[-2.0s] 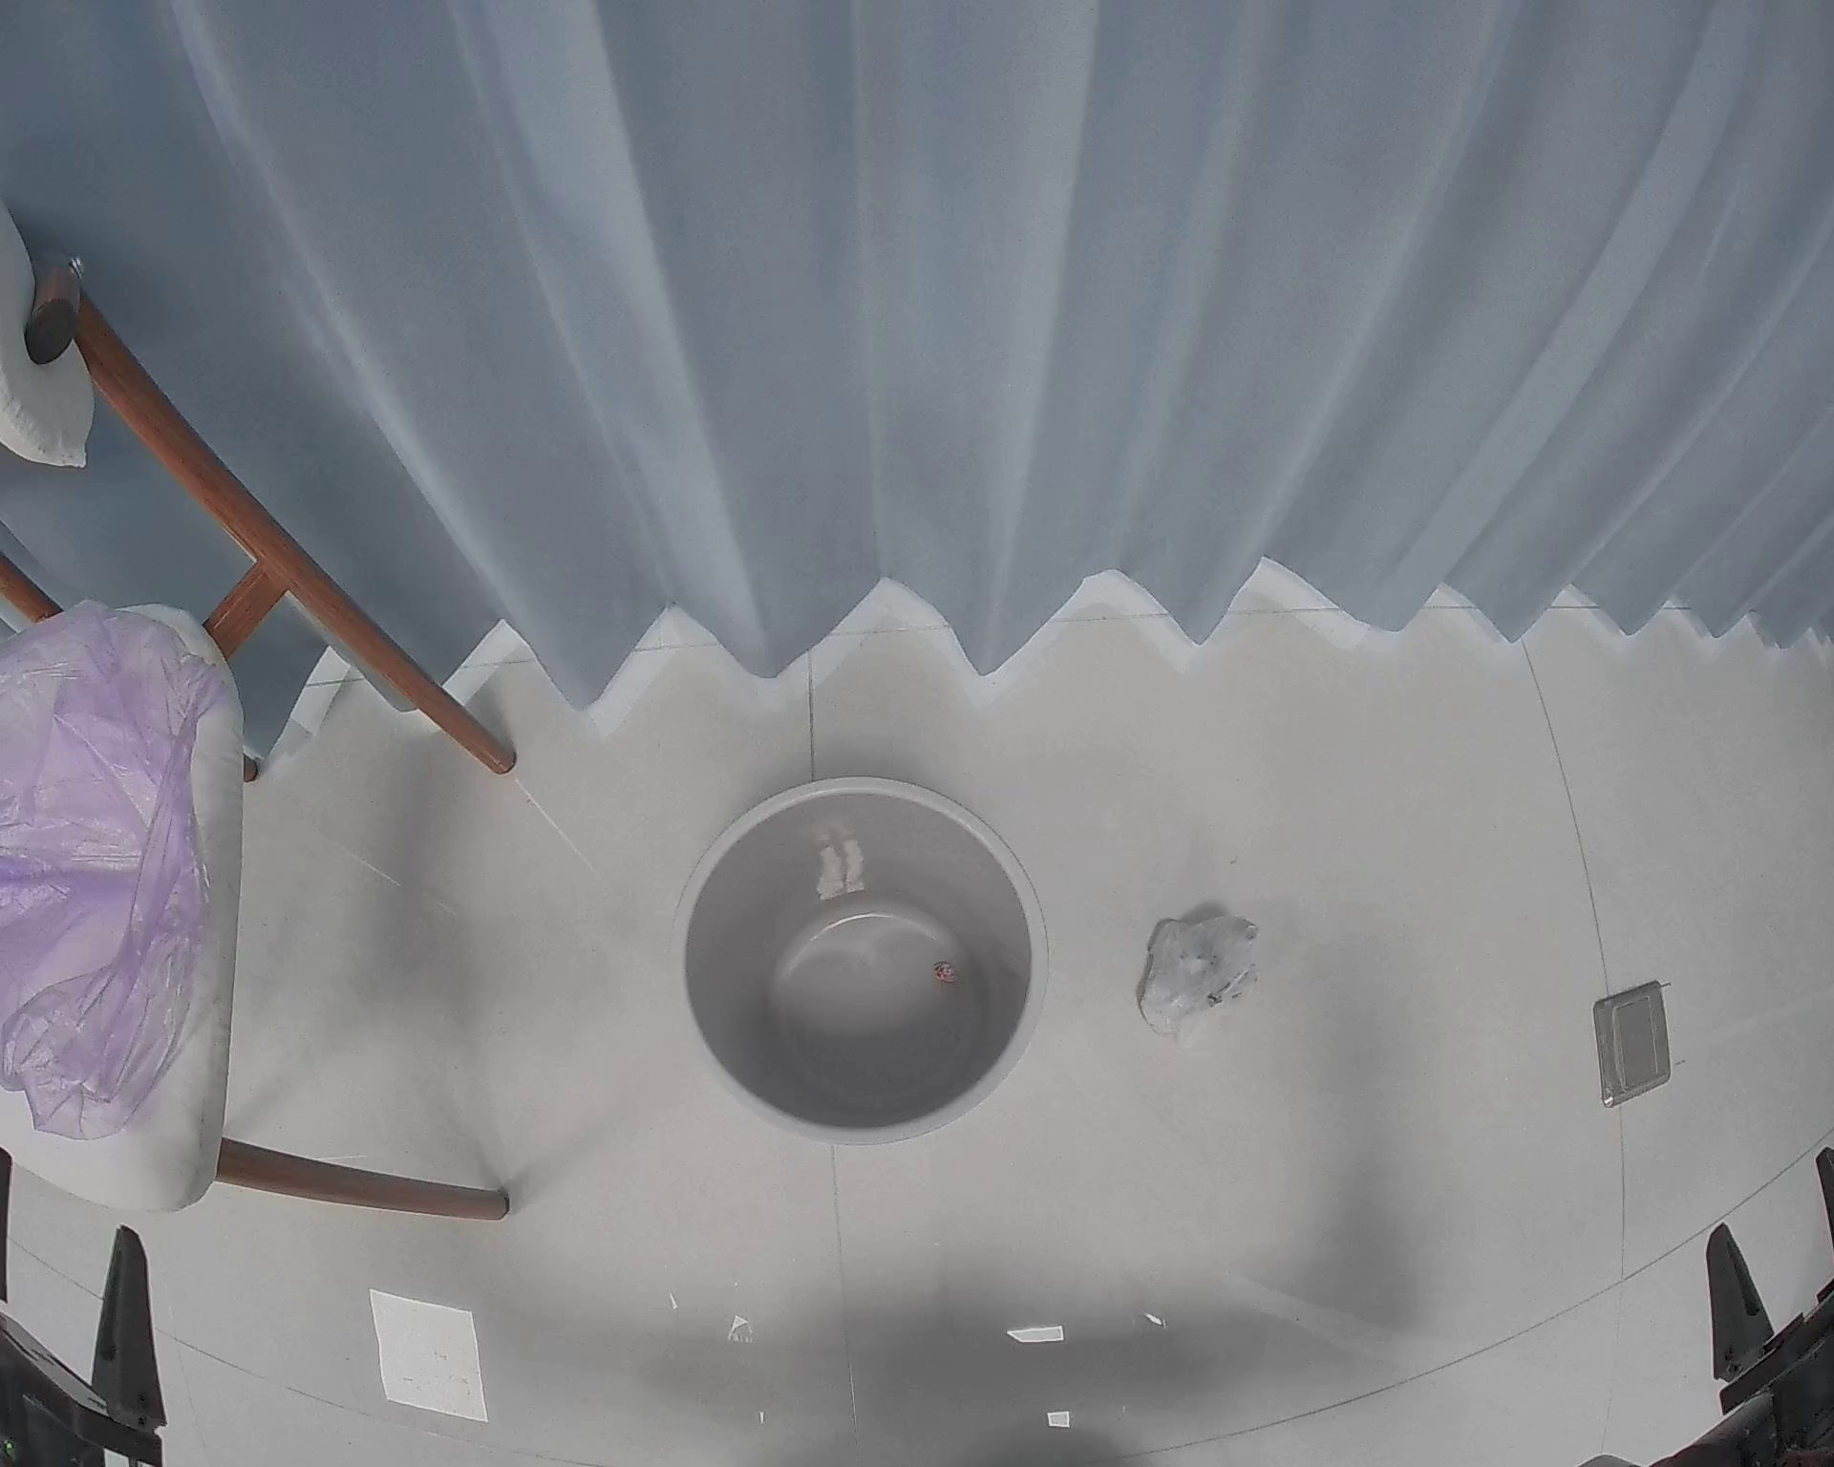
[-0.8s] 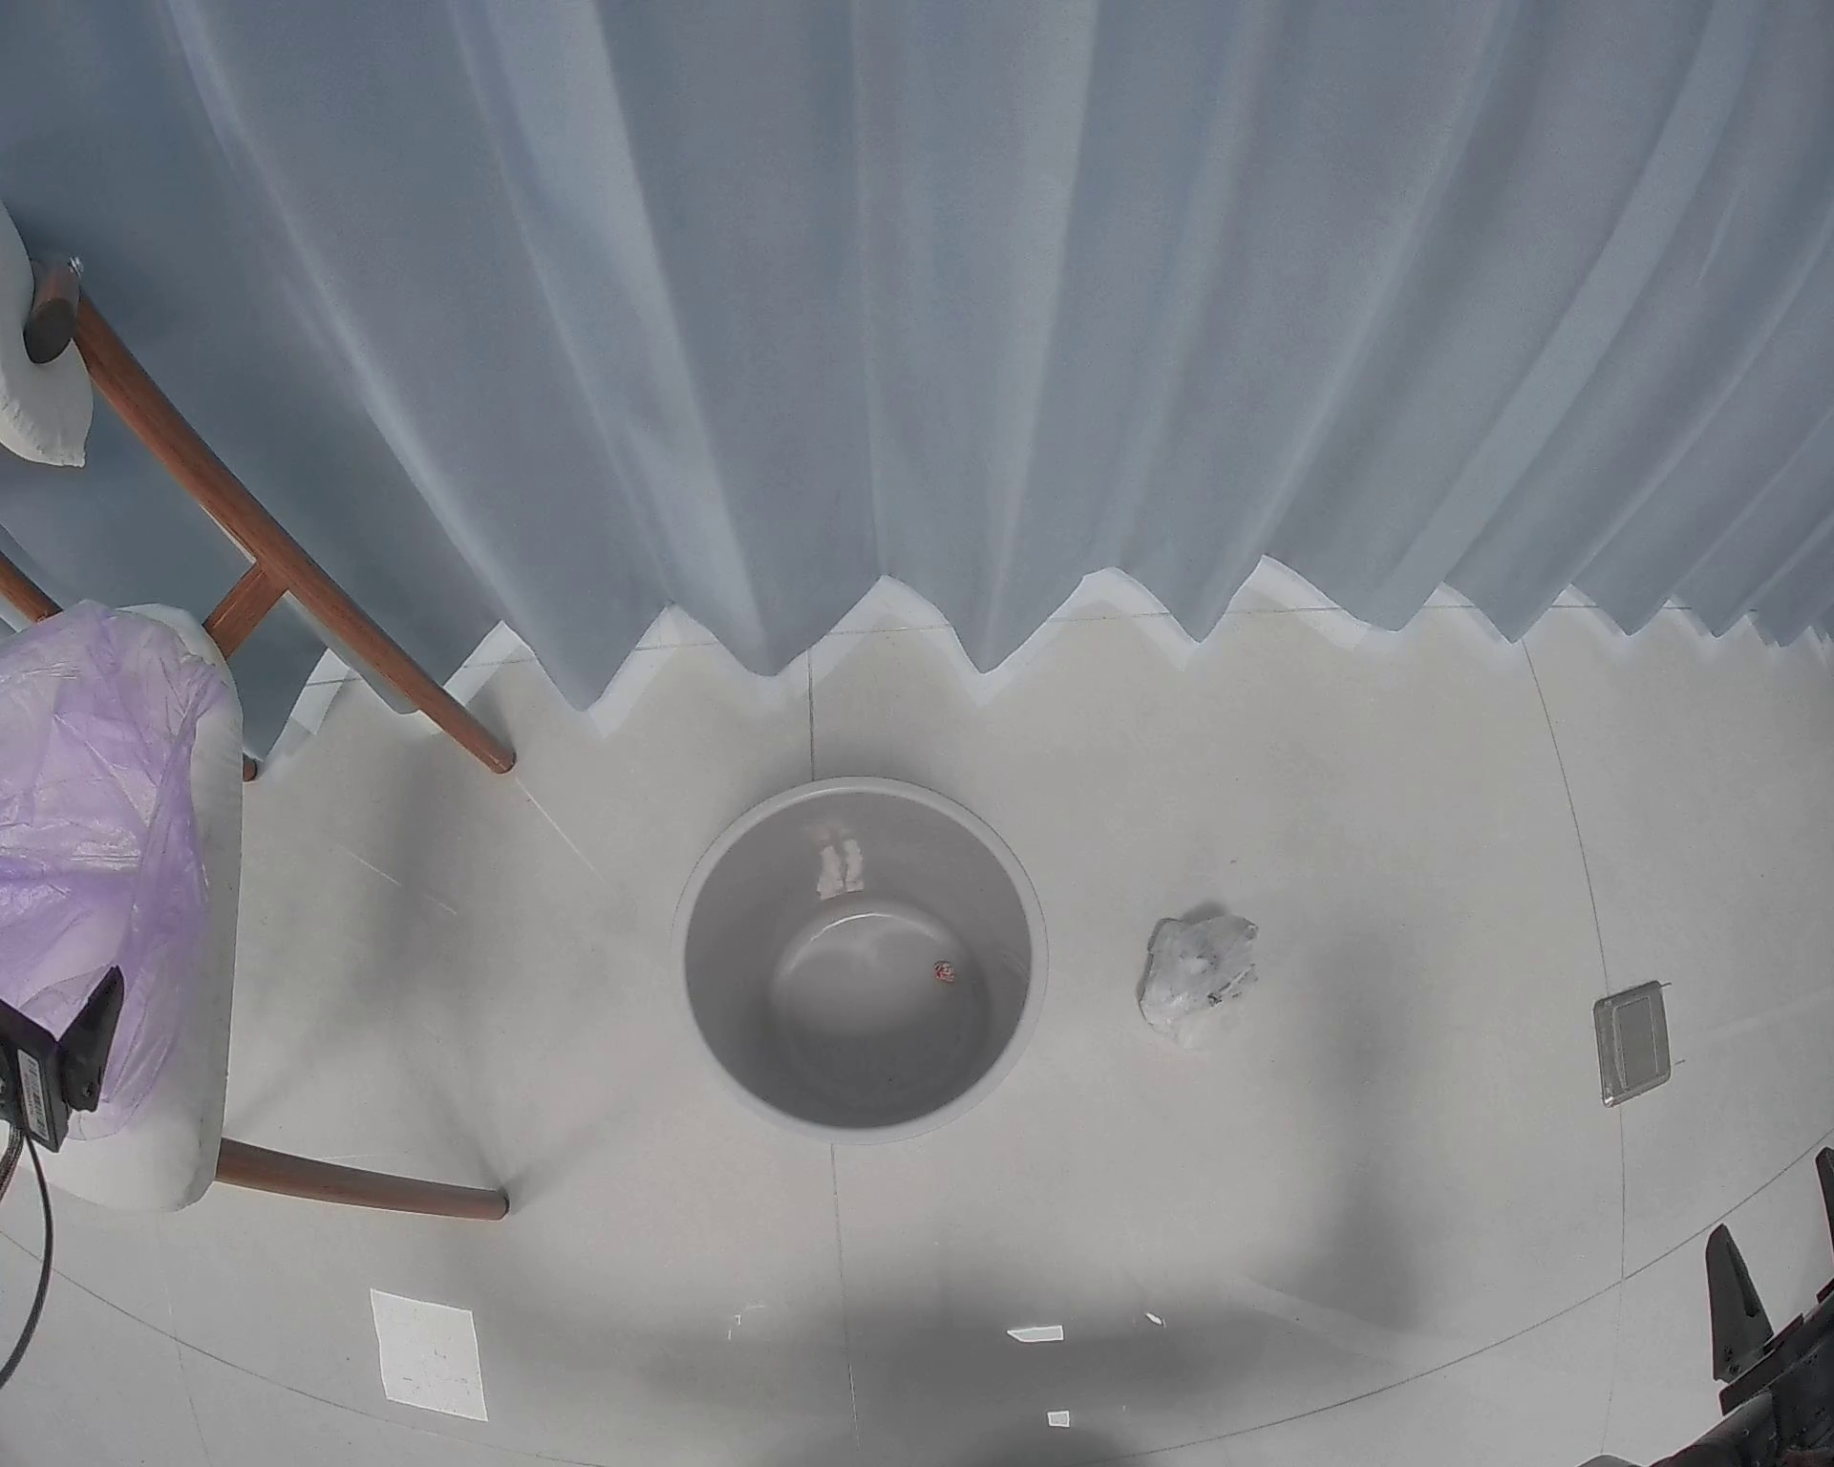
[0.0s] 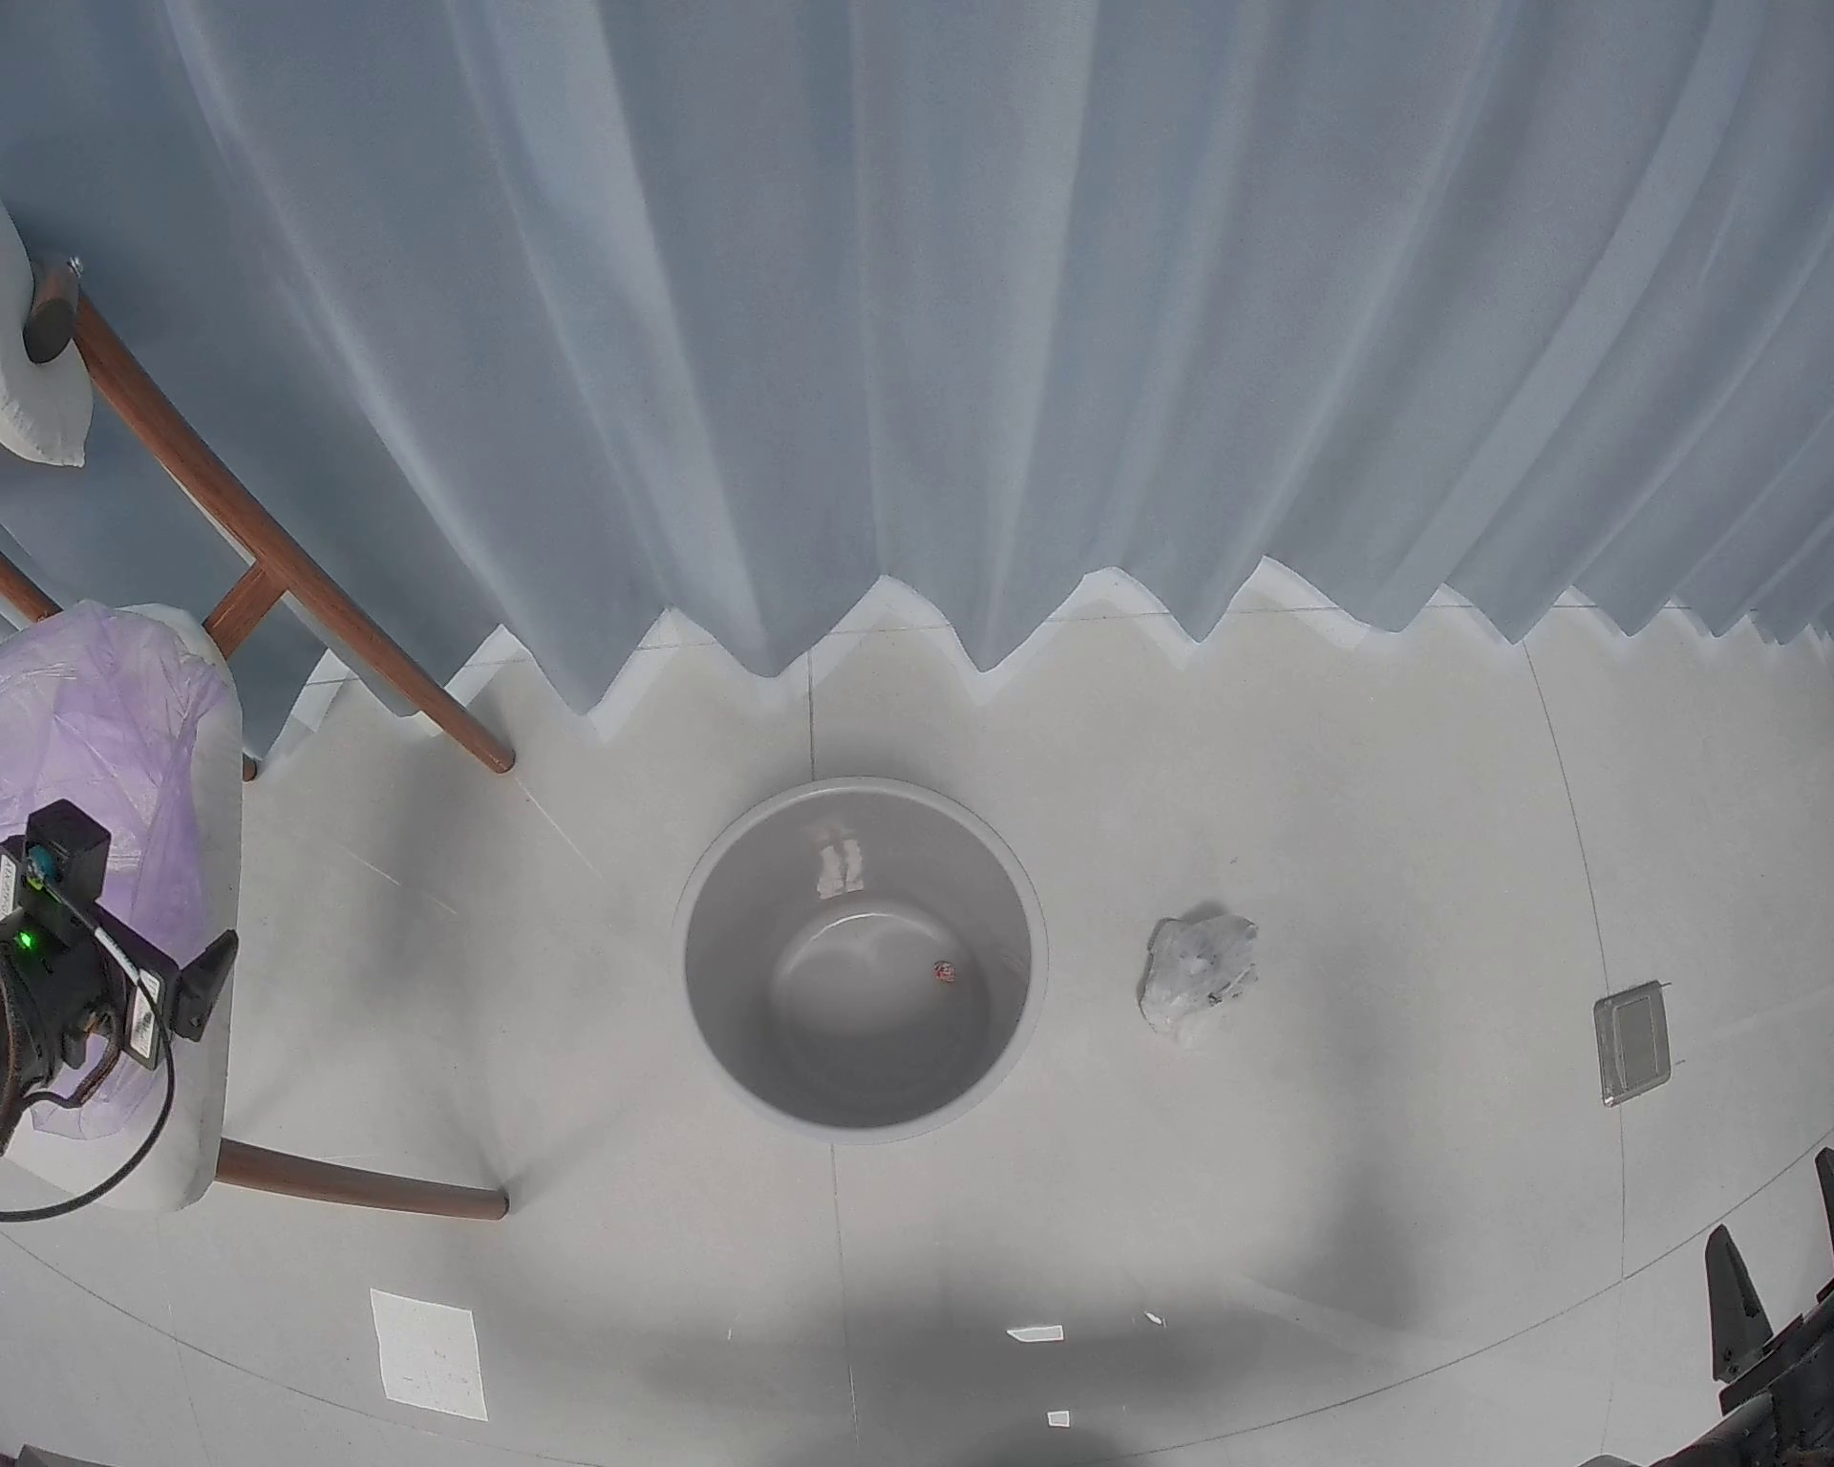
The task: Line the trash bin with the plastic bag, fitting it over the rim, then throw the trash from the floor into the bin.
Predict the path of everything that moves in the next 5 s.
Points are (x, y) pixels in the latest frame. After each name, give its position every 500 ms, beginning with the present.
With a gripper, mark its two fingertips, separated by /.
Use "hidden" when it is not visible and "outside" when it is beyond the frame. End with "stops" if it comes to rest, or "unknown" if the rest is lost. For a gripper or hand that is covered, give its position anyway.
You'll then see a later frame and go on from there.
purple plastic bag: (86, 860) (91, 853) (93, 847) (107, 841) (233, 844) (479, 874) (771, 876) (798, 889) (822, 905) (837, 930) (848, 946)
robot's left gripper: (92, 843)/(227, 939) (129, 827)/(259, 919) (196, 853)/(203, 857) (192, 785)/(199, 786) (335, 767)/(341, 768) (660, 693)/(665, 690) (911, 690)/(920, 687) (846, 828)/(854, 828) (745, 846)/(753, 849) (803, 899)/(810, 905) (839, 943)/(845, 950)
robot's right gripper: (1720, 1234)/(1819, 1164) (1720, 1235)/(1819, 1164) (1720, 1235)/(1819, 1164) (1720, 1234)/(1819, 1164) (1721, 1233)/(1820, 1164) (1722, 1233)/(1820, 1164) (1722, 1232)/(1821, 1163) (1722, 1232)/(1821, 1163) (1720, 1235)/(1819, 1164) (1722, 1233)/(1818, 1166) (1787, 1085)/outside

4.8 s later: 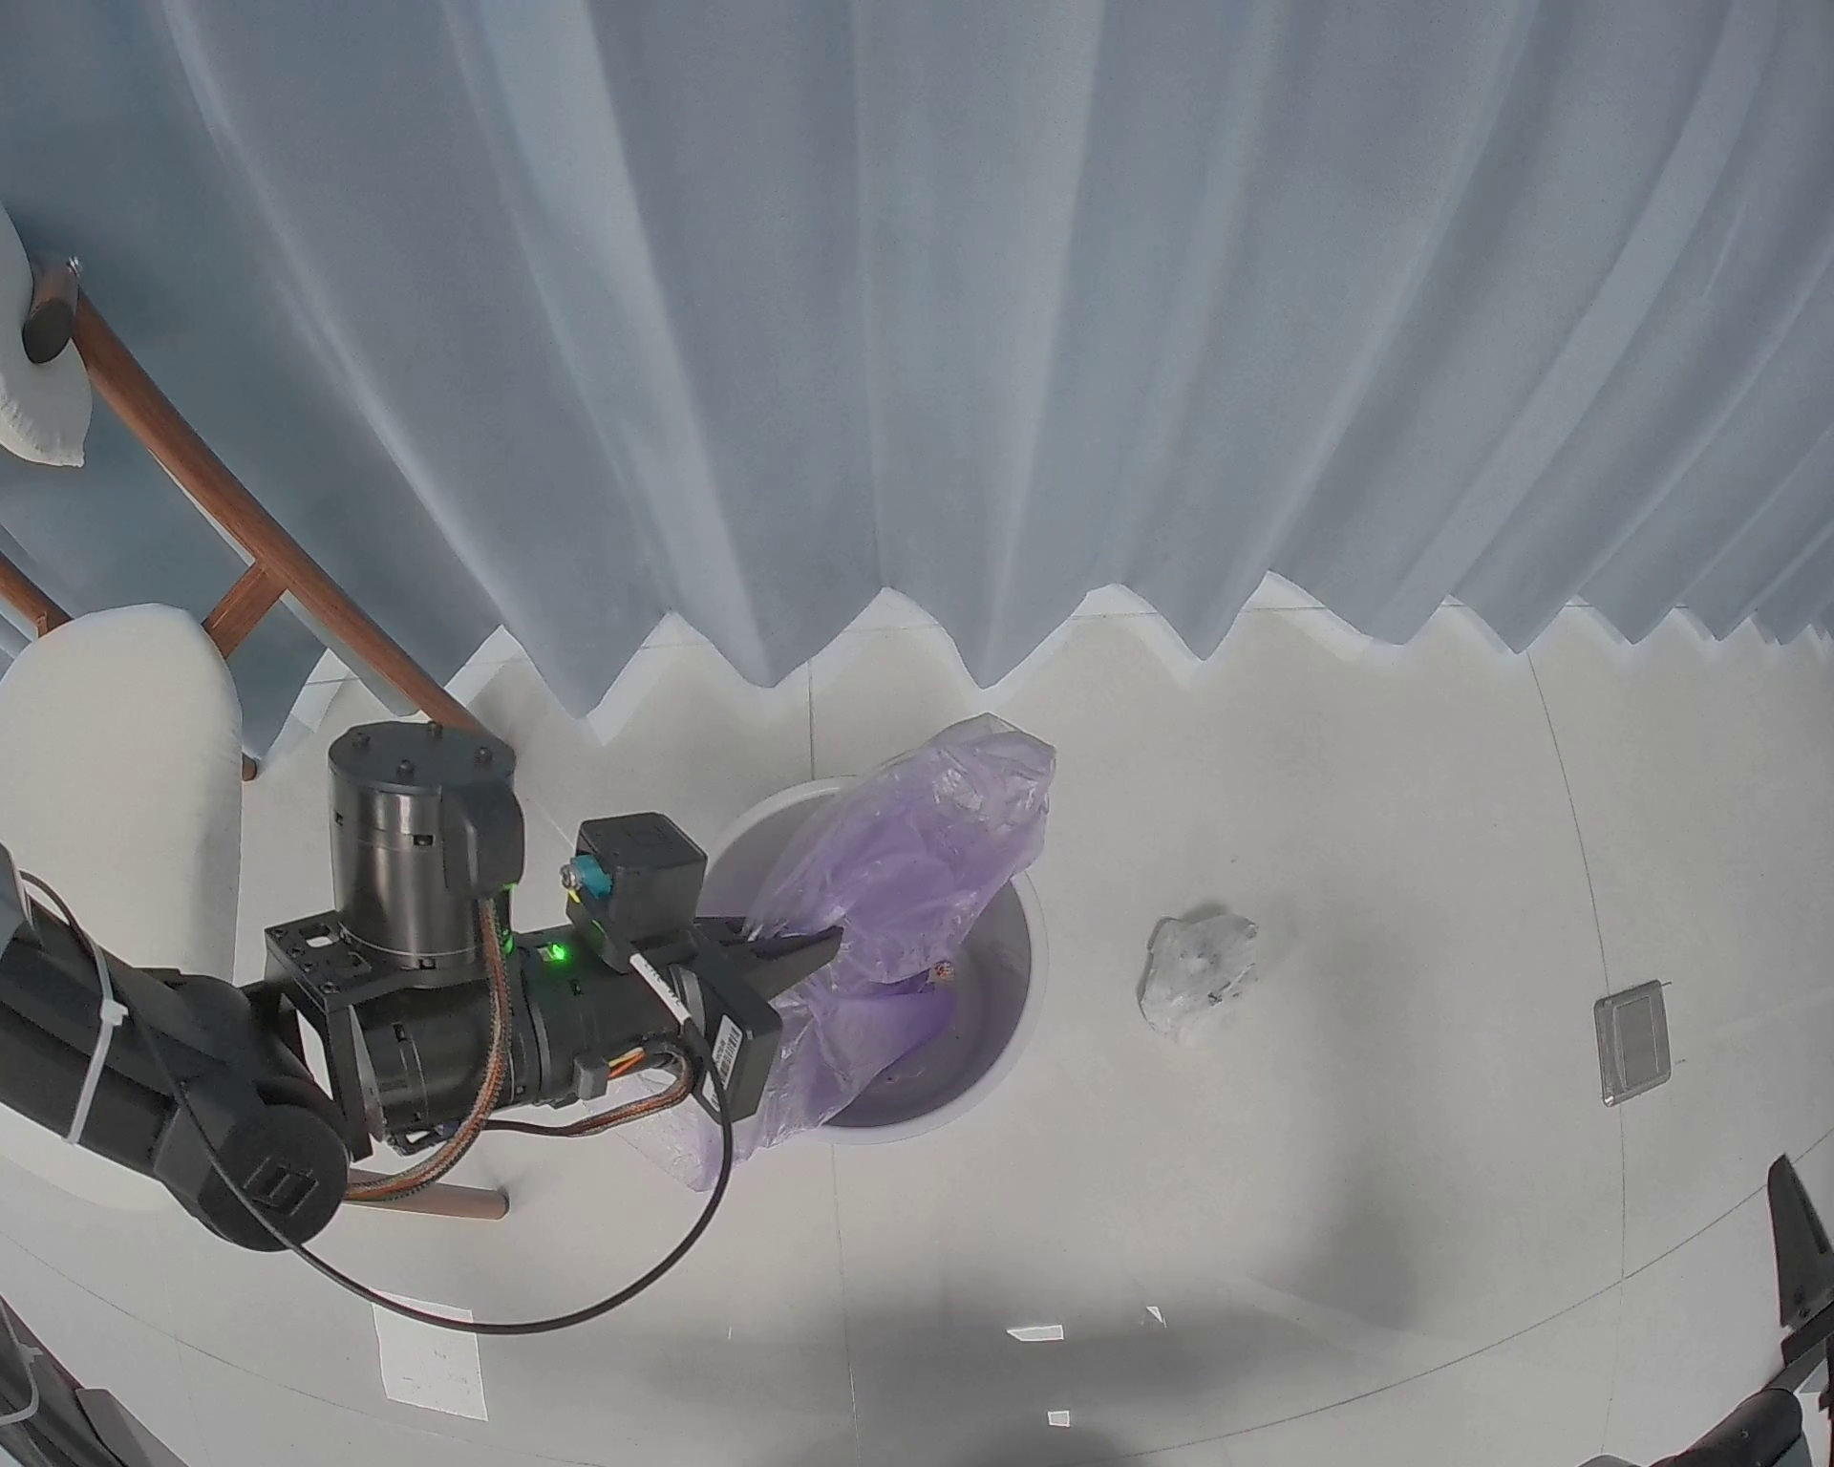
robot's left gripper: (826, 932)/(834, 939) (852, 945)/(859, 952) (860, 952)/(868, 959) (864, 950)/(871, 958) (866, 952)/(873, 959) (865, 951)/(872, 958) (877, 951)/(884, 958) (893, 947)/(900, 954) (868, 942)/(875, 950) (812, 876)/(820, 882) (762, 876)/(879, 973)
robot's right gripper: (1780, 1165)/outside (1652, 1013)/(1713, 966) (1181, 982)/(1304, 937) (994, 883)/(1143, 862) (942, 807)/(1095, 801) (1008, 718)/(1155, 730) (902, 771)/(1064, 772) (906, 788)/(1067, 788) (999, 773)/(1009, 774) (1048, 735)/(1058, 736) (1055, 799)/(1063, 799)

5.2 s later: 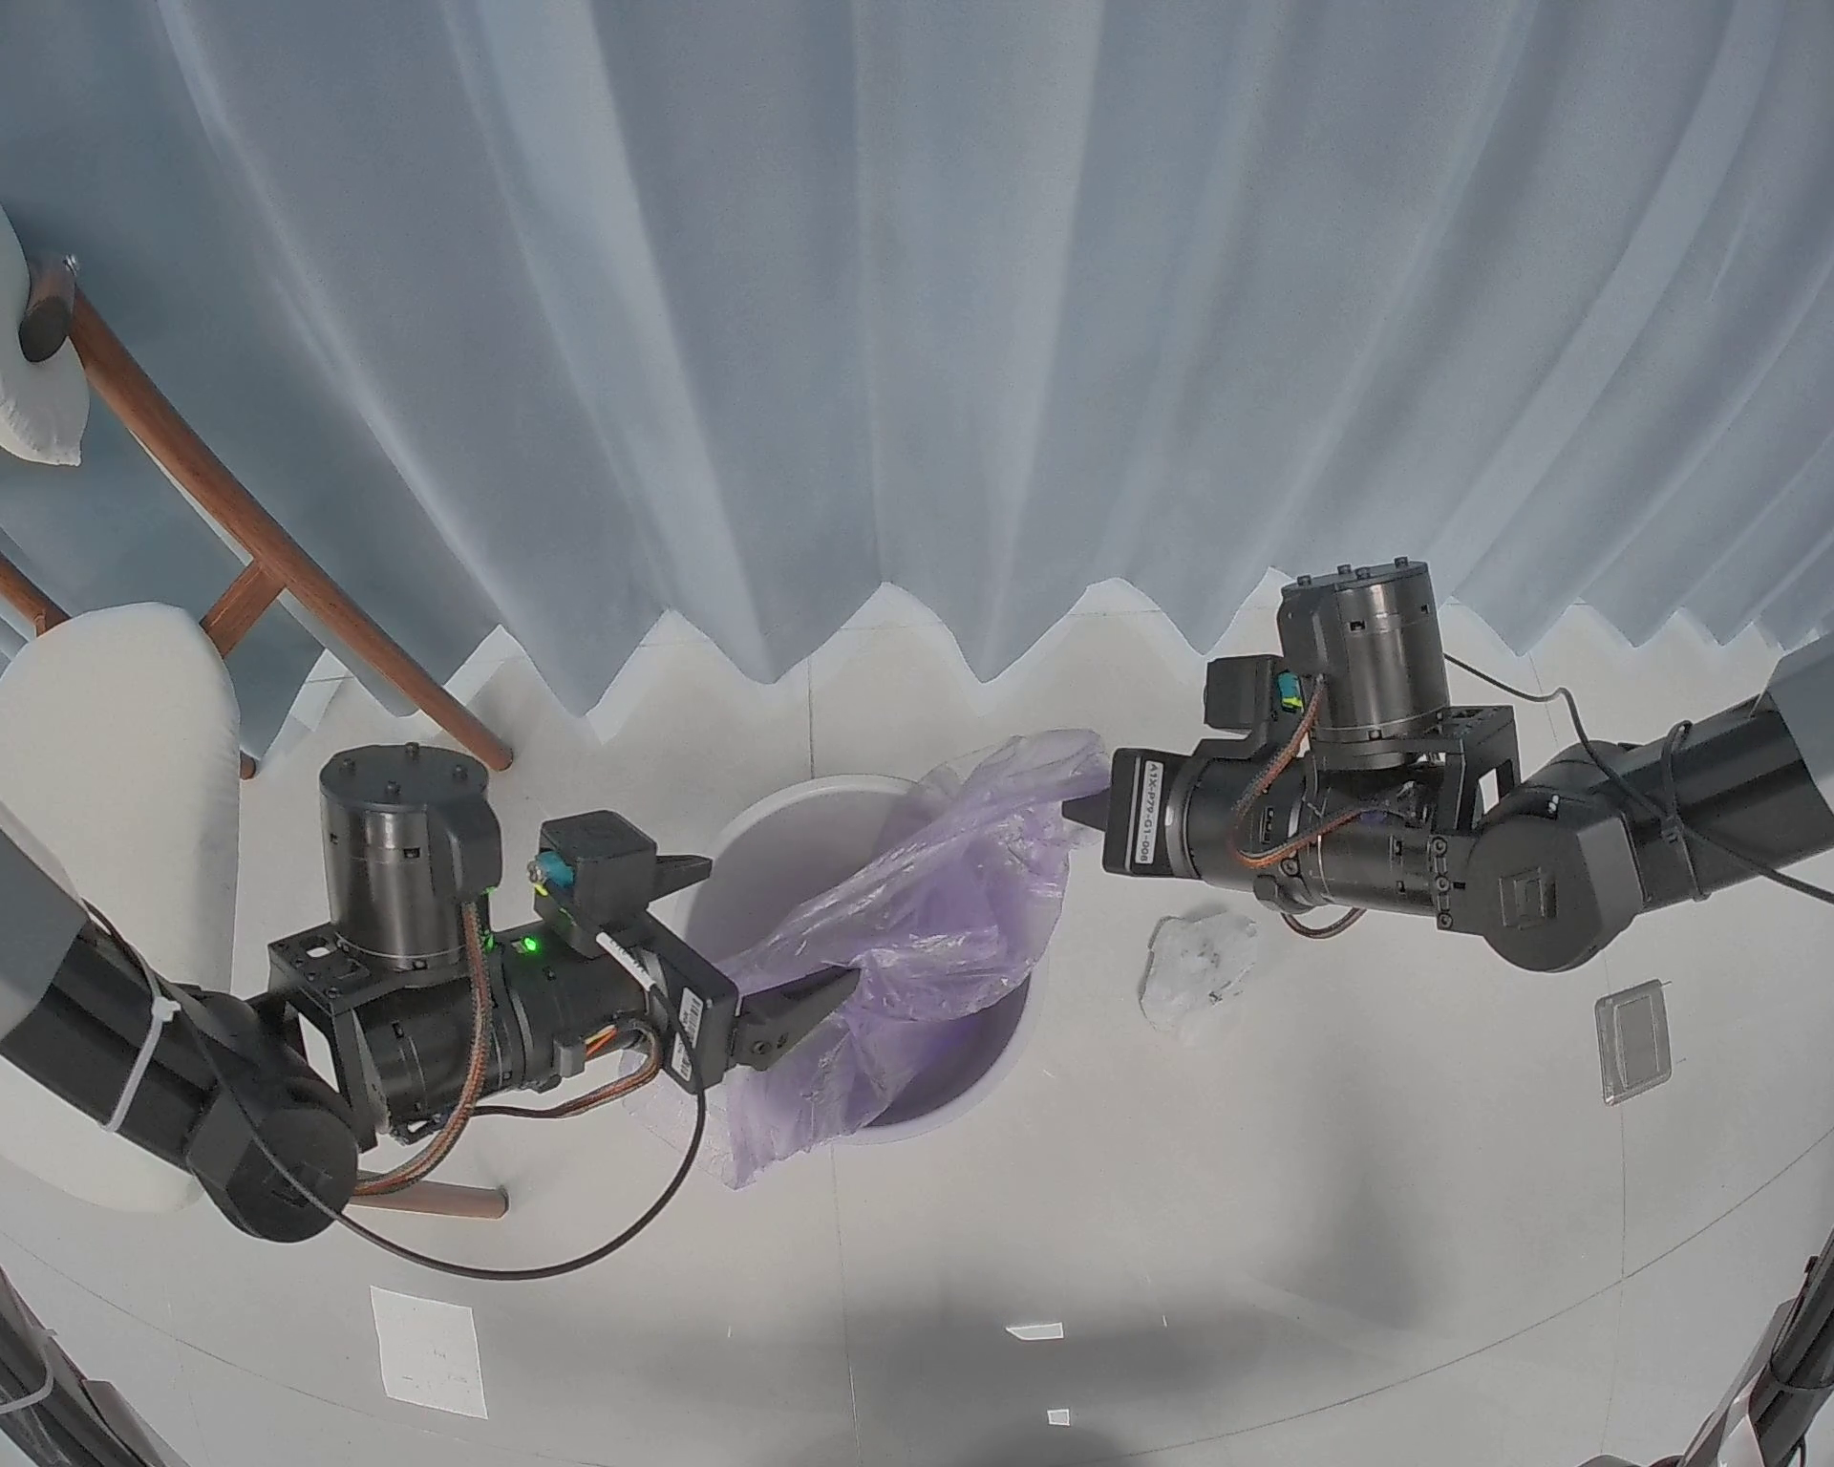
purple plastic bag: (880, 960) (892, 962) (893, 956) (887, 945) (865, 904) (848, 846) (846, 832) (847, 830) (848, 829) (853, 819) (865, 807)
robot's left gripper: (709, 870)/(849, 971) (601, 940)/(736, 1045) (620, 941)/(752, 1039) (723, 941)/(729, 945) (721, 854)/(728, 855) (700, 734)/(706, 733) (708, 701)/(714, 699) (726, 714)/(733, 712) (727, 708)/(734, 707) (741, 702)/(747, 701) (729, 691)/(735, 690)
robot's right gripper: (1073, 814)/(1082, 814) (1088, 817)/(1096, 818) (1086, 808)/(1094, 808) (1084, 783)/(1092, 784) (1071, 689)/(1078, 690) (1064, 634)/(1071, 635) (1064, 649)/(1070, 651) (1025, 630)/(1098, 659) (942, 694)/(1073, 766) (901, 718)/(1036, 785) (964, 790)/(1014, 811)

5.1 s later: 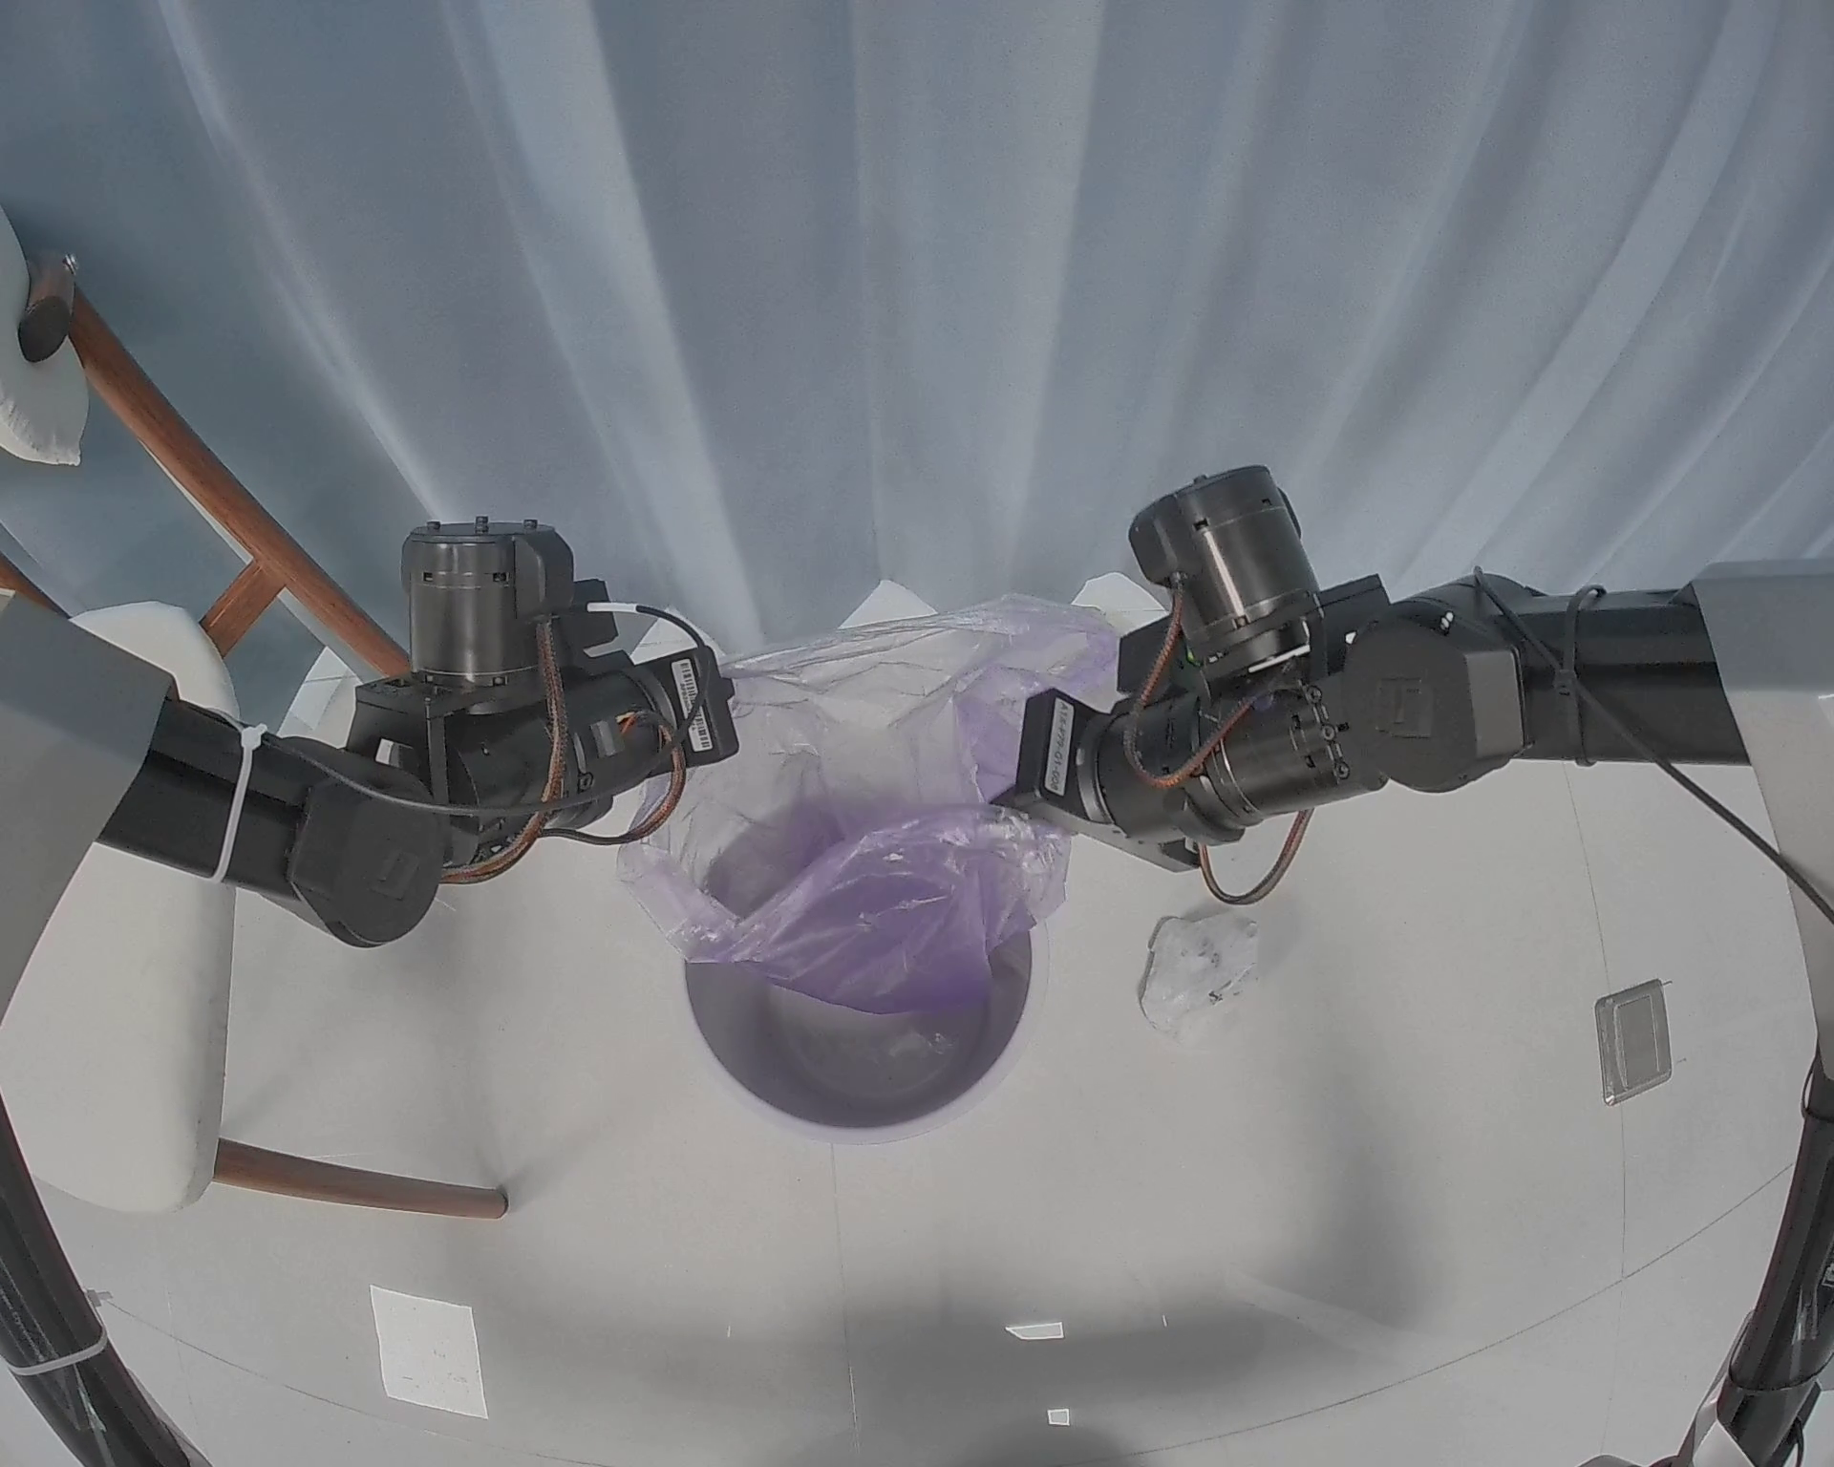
purple plastic bag: (868, 805) (899, 858) (923, 885) (926, 860) (920, 854) (900, 902) (903, 926) stops
robot's left gripper: (718, 691)/(725, 689) (627, 819)/(634, 818) (604, 811)/(611, 809) (641, 790)/(647, 789) (610, 859)/(615, 857) (589, 923)/(596, 922) (615, 979)/(622, 979) (641, 990)/(647, 992) (533, 940)/(645, 978) (611, 855)/(710, 894) (745, 898)/(825, 1013)
robot's right gripper: (999, 825)/(1013, 831) (1155, 910)/(1163, 911) (1221, 852)/(1227, 853) (1190, 792)/(1197, 793) (1209, 816)/(1215, 817) (1183, 903)/(1190, 904) (1165, 946)/(1172, 947) (1164, 968)/(1171, 968) (1136, 904)/(1245, 937) (1134, 779)/(1242, 833) (1067, 784)/(1194, 814)

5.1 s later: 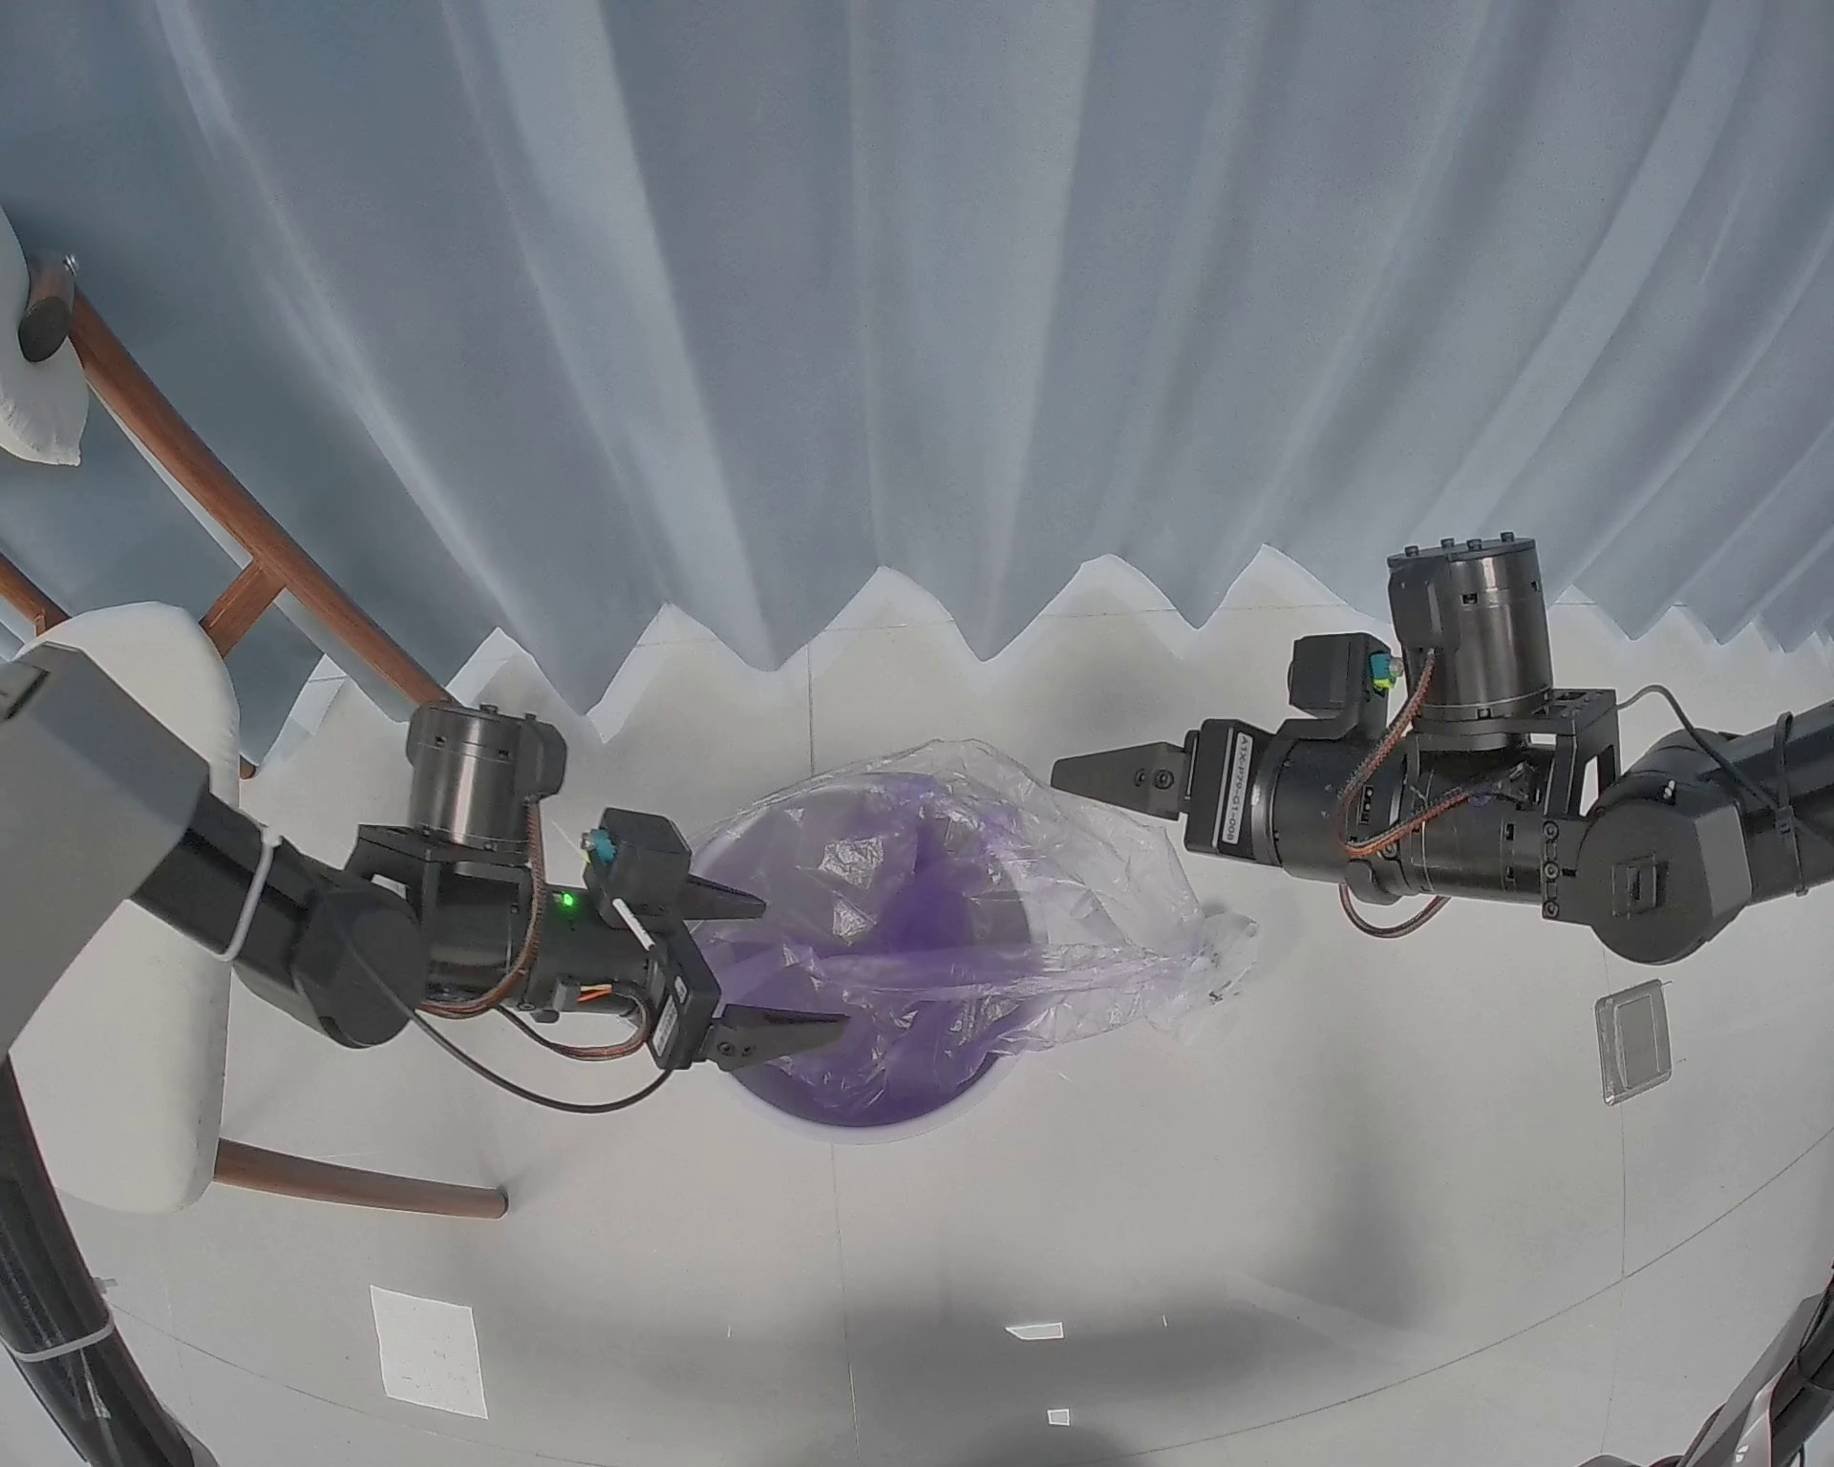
purple plastic bag: (908, 931) (908, 931) (908, 931) (908, 931) (908, 931) (908, 931) (912, 931) (902, 937) (871, 951) stops
robot's left gripper: (763, 909)/(839, 1022) (804, 933)/(876, 1032) (820, 967)/(863, 1029) (841, 1119)/(844, 1126) (814, 926)/(876, 1023) (822, 914)/(892, 1022) (857, 993)/(861, 1000) (848, 1079)/(851, 1085) (807, 1210)/(810, 1217) (808, 1219)/(811, 1226) (816, 1231)/(819, 1237)
robot's right gripper: (1064, 785)/(1192, 814) (1072, 756)/(1200, 794) (1077, 744)/(1203, 789) (1085, 788)/(1212, 828) (1087, 792)/(1213, 832) (1091, 787)/(1217, 828) (1096, 794)/(1222, 834) (1109, 811)/(1234, 849) (1097, 872)/(1221, 899) (1034, 915)/(1167, 917) (1032, 962)/(1111, 953)

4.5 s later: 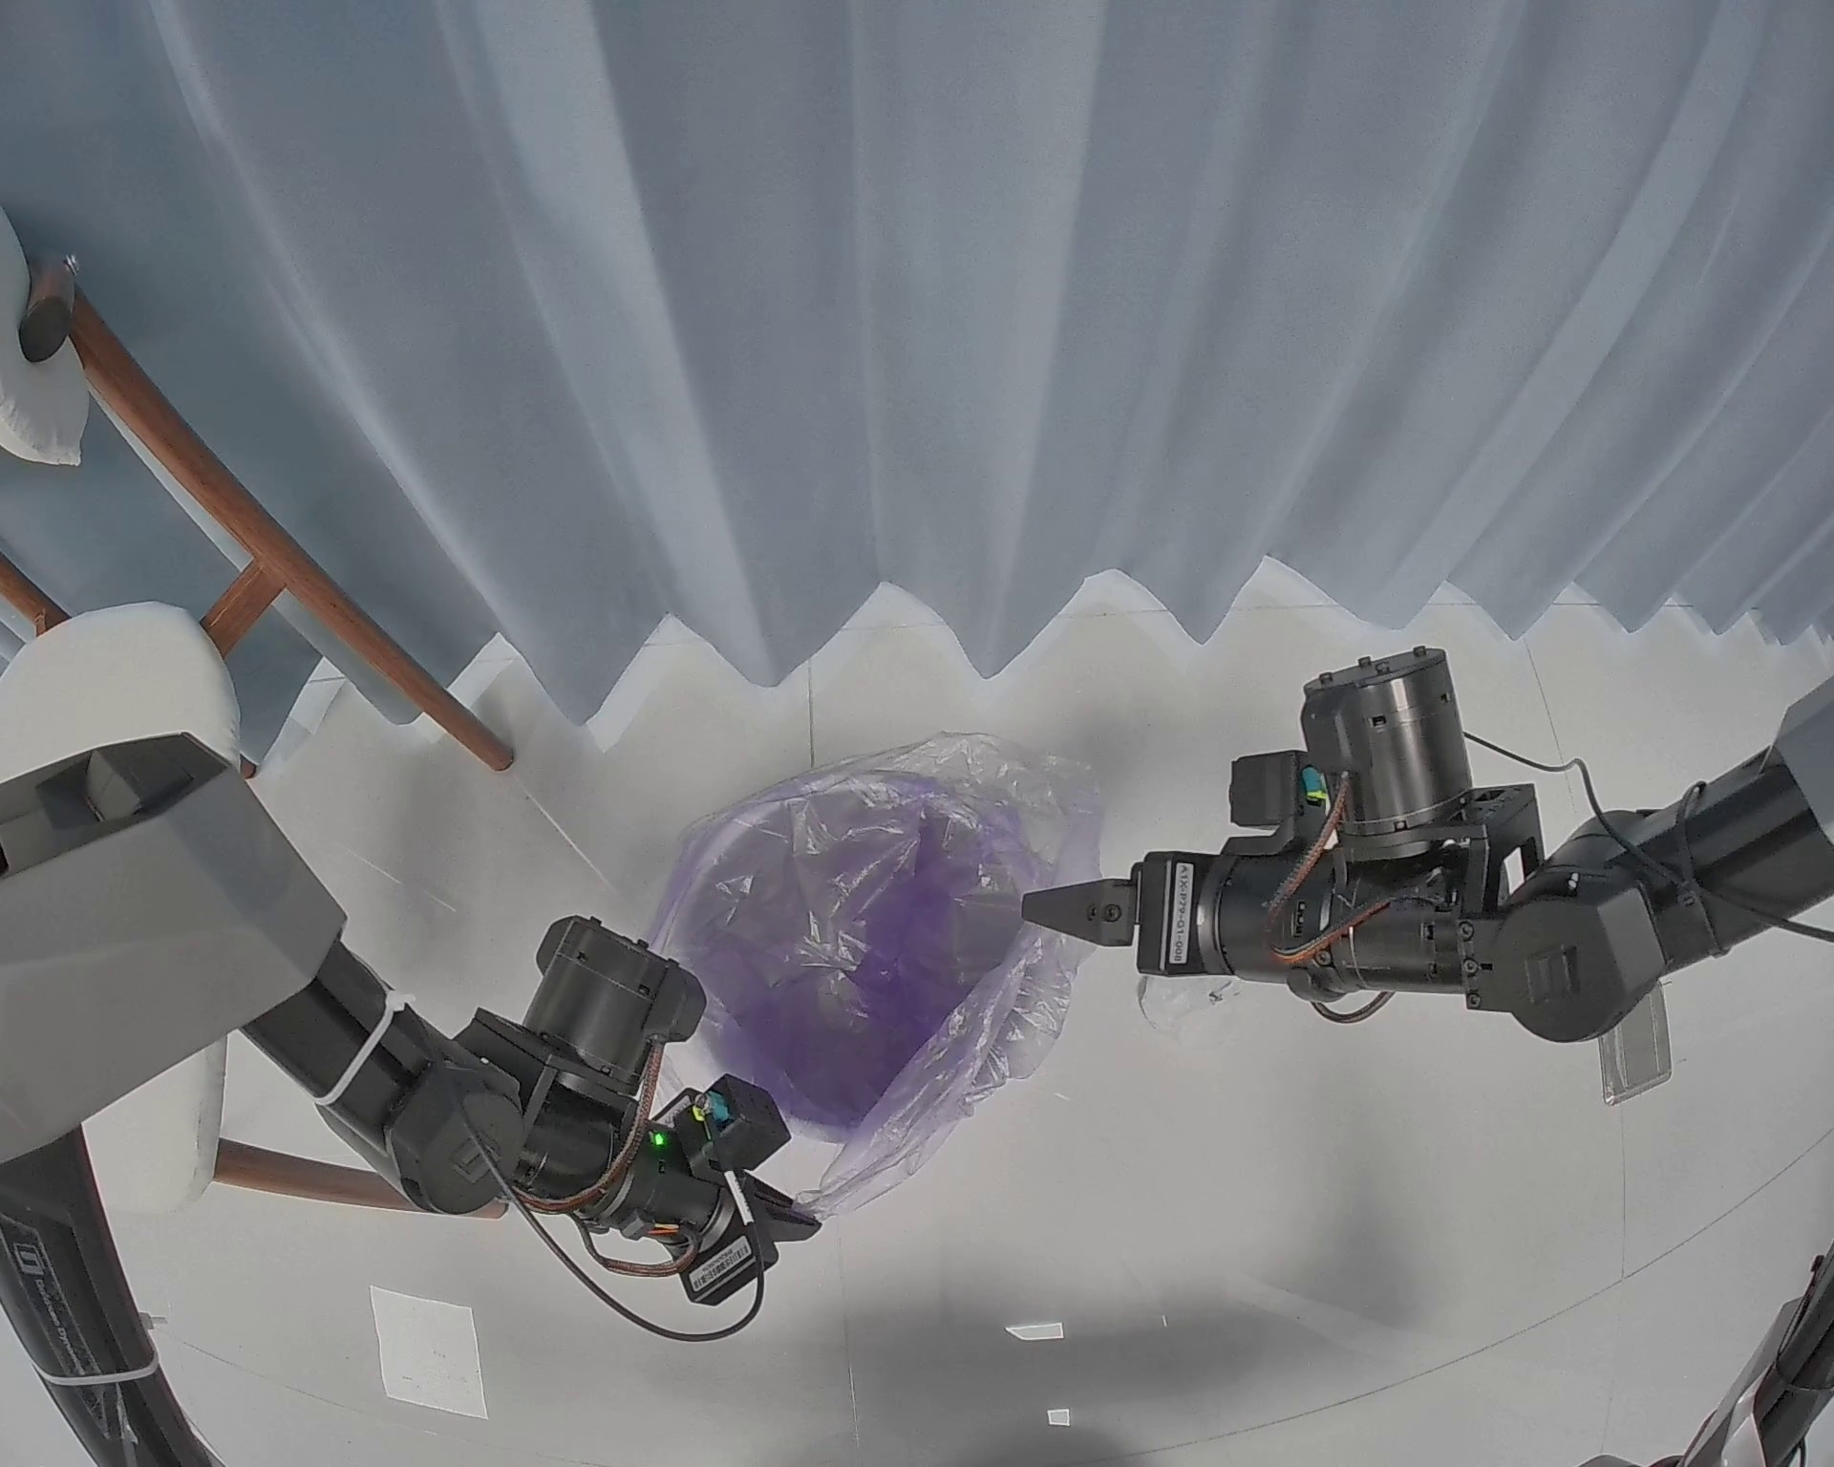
robot's left gripper: (808, 1219)/(811, 1226) (816, 1231)/(819, 1237) (794, 1244)/(797, 1250) (764, 1242)/(767, 1248) (733, 1176)/(788, 1269) (621, 1074)/(719, 1176) (562, 935)/(682, 991) (532, 916)/(648, 955) (517, 928)/(630, 961) (474, 909)/(594, 942) (366, 907)/(486, 923)
robot's right gripper: (1034, 915)/(1167, 917) (1032, 962)/(1111, 953) (1117, 1037)/(1124, 1036) (1110, 1018)/(1117, 1018) (1073, 1004)/(1168, 1006) (1124, 959)/(1245, 977) (1160, 893)/(1280, 925) (1167, 871)/(1287, 906) (1178, 867)/(1297, 904) (1292, 882)/(1401, 925) (1429, 976)/(1522, 1020)

